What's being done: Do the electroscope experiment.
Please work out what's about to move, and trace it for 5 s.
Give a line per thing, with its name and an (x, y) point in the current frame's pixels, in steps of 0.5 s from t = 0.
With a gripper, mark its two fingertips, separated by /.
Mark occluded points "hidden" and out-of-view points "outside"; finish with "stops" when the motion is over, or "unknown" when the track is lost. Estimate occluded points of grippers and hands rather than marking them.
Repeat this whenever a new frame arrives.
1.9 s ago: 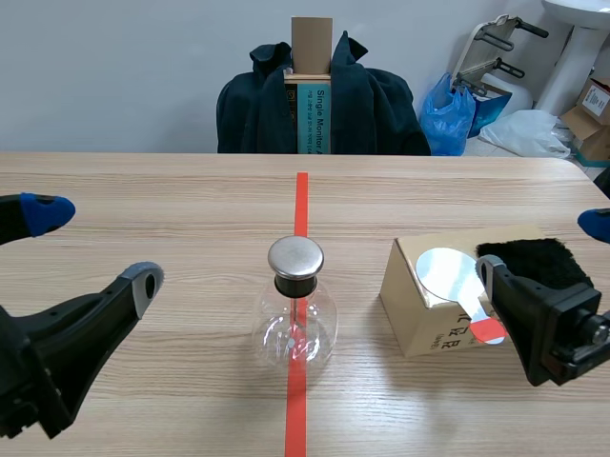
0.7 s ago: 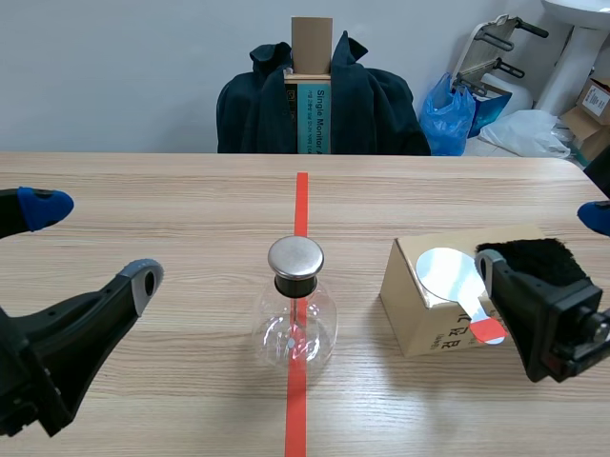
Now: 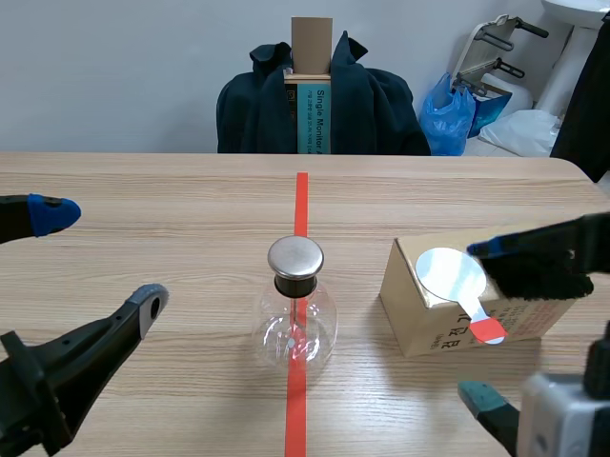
white round paddle with red-taped handle: (458, 288) (458, 288) (458, 288) (458, 288) (458, 288) (458, 288) (458, 287) (457, 287) (478, 239) hidden hidden
robot's left gripper: (67, 214)/(148, 282) (67, 214)/(148, 281) (67, 214)/(148, 281) (67, 214)/(148, 281) (67, 214)/(148, 281) (67, 214)/(148, 281) (67, 214)/(148, 281) (67, 213)/(148, 281) (67, 213)/(148, 281) (70, 224)/(149, 292) (118, 335)/(118, 335)
robot's right gripper: (463, 397)/(468, 272) outside/(475, 371) (452, 361)/(469, 293) (454, 365)/(493, 294) (477, 352)/(518, 282) (471, 357)/(506, 286) (482, 333)/(490, 316) (484, 325)/(484, 324) (515, 269)/(516, 267) outside outside

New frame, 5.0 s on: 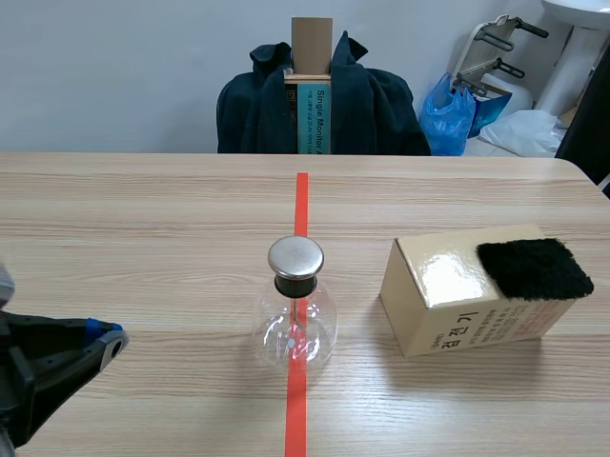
white round paddle with red-taped handle: hidden hidden hidden hidden (387, 116) (354, 199) (323, 229) (305, 250) (316, 246) (362, 224) (371, 219)
robot's left gripper: (118, 335)/(118, 335) (197, 331)/(197, 331) (234, 332)/(234, 332) (236, 327)/(236, 327) stops
robot's right gripper: outside outside outside (519, 6)/(521, 4) (427, 160)/(428, 159) (398, 233)/(398, 231) (371, 253)/(371, 252) (354, 282)/(354, 281) (359, 278)/(359, 277) (402, 252)/(402, 250) (411, 248)/(411, 247)

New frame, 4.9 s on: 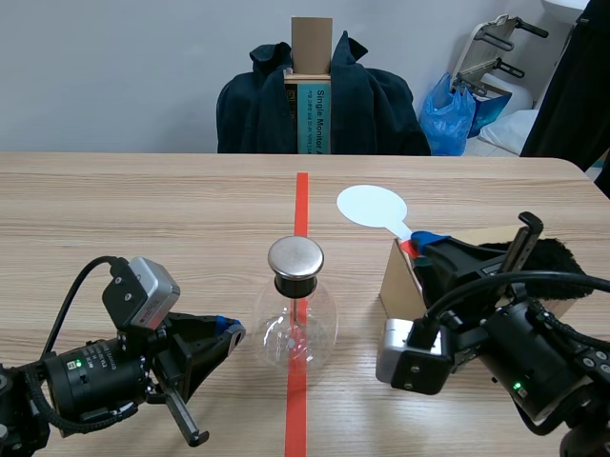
white round paddle with red-taped handle: (380, 215) (335, 233) (308, 247) (311, 245) (347, 225) (395, 206) (446, 167) hidden hidden hidden (605, 247)
robot's left gripper: (236, 327)/(236, 327) (236, 327)/(236, 327) (236, 327)/(236, 327) (236, 327)/(236, 327) (236, 327)/(236, 327) (236, 327)/(236, 327) (236, 327)/(236, 327) (236, 327)/(236, 327) (227, 324)/(227, 324) (136, 255)/(192, 345) (92, 264)/(153, 373)
robot's right gripper: (414, 246)/(415, 245) (380, 257)/(381, 256) (355, 278)/(355, 277) (354, 278)/(355, 277) (390, 253)/(390, 251) (430, 236)/(430, 235) (480, 203)/(480, 202) outside outside outside outside

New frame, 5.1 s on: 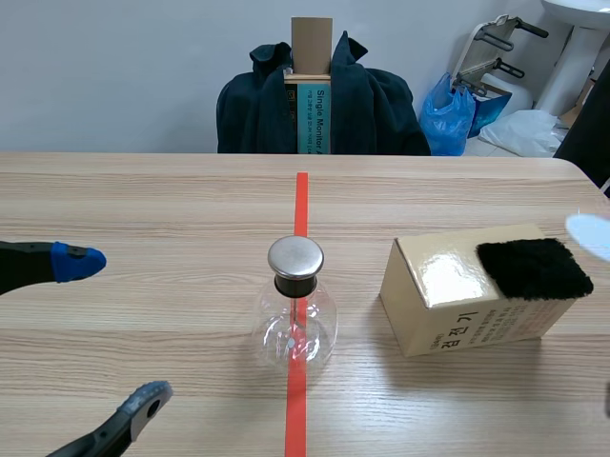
white round paddle with red-taped handle: (605, 247) (567, 231) (560, 263) (544, 272) (528, 282) (536, 281) (526, 282) (512, 289) (553, 279) (575, 226) (589, 163)
robot's right gripper: outside (598, 271)/(599, 270) (591, 302)/(592, 301) (597, 333)/(598, 331) (560, 333)/(561, 331) (589, 323)/(590, 322) (537, 338)/(538, 337) (566, 332)/(566, 331) (570, 325)/(571, 324) (571, 330)/(572, 329) (563, 327)/(564, 325)

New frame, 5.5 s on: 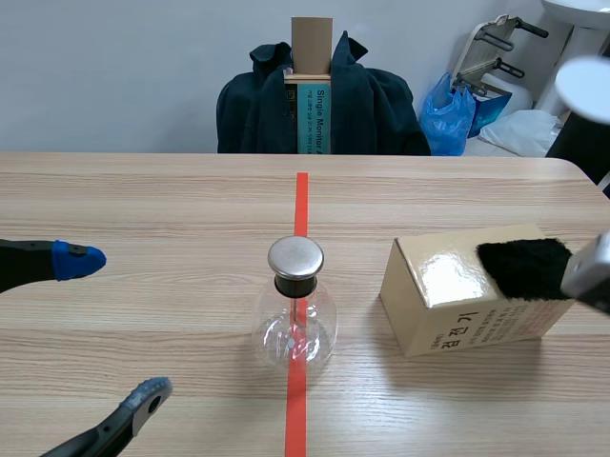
white round paddle with red-taped handle: (602, 101) hidden hidden hidden hidden (385, 49) (345, 149) (352, 194) (349, 210) (328, 226) (328, 229)
robot's left gripper: (92, 263)/(153, 370) (92, 263)/(153, 370) (96, 276)/(154, 386) (106, 289)/(157, 387) (201, 345)/(201, 345) (235, 349)/(235, 349) stops
robot's right gripper: outside outside outside outside outside (418, 84)/(418, 82) (385, 182)/(386, 181) (390, 224)/(391, 222) (395, 238)/(395, 236) (371, 250)/(371, 248) (357, 273)/(358, 272)

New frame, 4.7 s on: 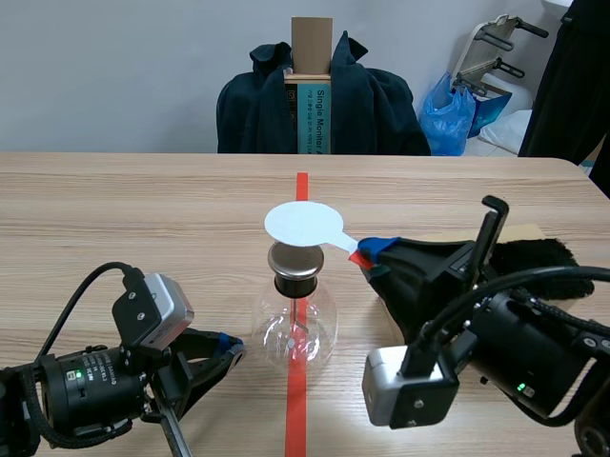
white round paddle with red-taped handle: (315, 232) (336, 228) (356, 223) (375, 218) (370, 220) (320, 238) (333, 224) (360, 208) (376, 207) (339, 234) (309, 250)
robot's right gripper: (363, 258)/(363, 256) (356, 281)/(356, 280) (371, 269)/(371, 267) (415, 245)/(415, 244) (407, 249)/(407, 248) (362, 271)/(362, 270) (359, 275)/(359, 274) (406, 234)/(406, 233) (425, 234)/(426, 232) (369, 268)/(370, 267) (358, 277)/(358, 276)

